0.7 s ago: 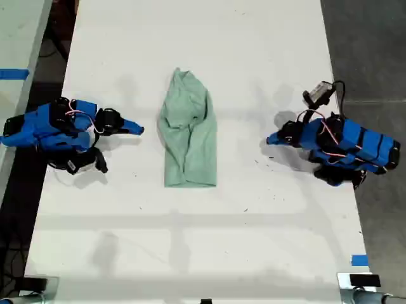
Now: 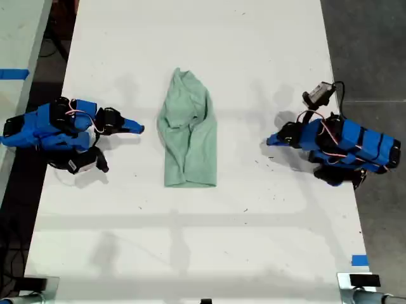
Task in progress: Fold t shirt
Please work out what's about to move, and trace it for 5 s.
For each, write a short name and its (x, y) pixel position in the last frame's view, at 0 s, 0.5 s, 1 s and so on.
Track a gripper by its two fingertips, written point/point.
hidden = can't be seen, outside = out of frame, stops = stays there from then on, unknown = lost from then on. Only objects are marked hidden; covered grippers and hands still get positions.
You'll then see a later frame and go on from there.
light green t-shirt: (188, 130) (188, 130) (188, 130) (188, 139) (189, 145) (191, 131) (193, 123) stops
robot's left gripper: (144, 130)/(144, 130) (172, 161)/(182, 161) (168, 177)/(177, 178) (181, 181)/(181, 181) (169, 197)/(169, 197) (179, 125)/(180, 125) (166, 75)/(174, 72) (114, 42)/(114, 42) (143, 121)/(143, 121) (145, 127)/(145, 127) (144, 126)/(144, 126)
robot's right gripper: (270, 141)/(270, 141) (232, 152)/(241, 152) (215, 162)/(226, 160) (215, 166)/(218, 166) (205, 179)/(206, 179) (203, 119)/(204, 119) (217, 79)/(234, 86) (264, 72)/(268, 74) (270, 129)/(271, 129) (269, 137)/(270, 137) (271, 137)/(272, 137)

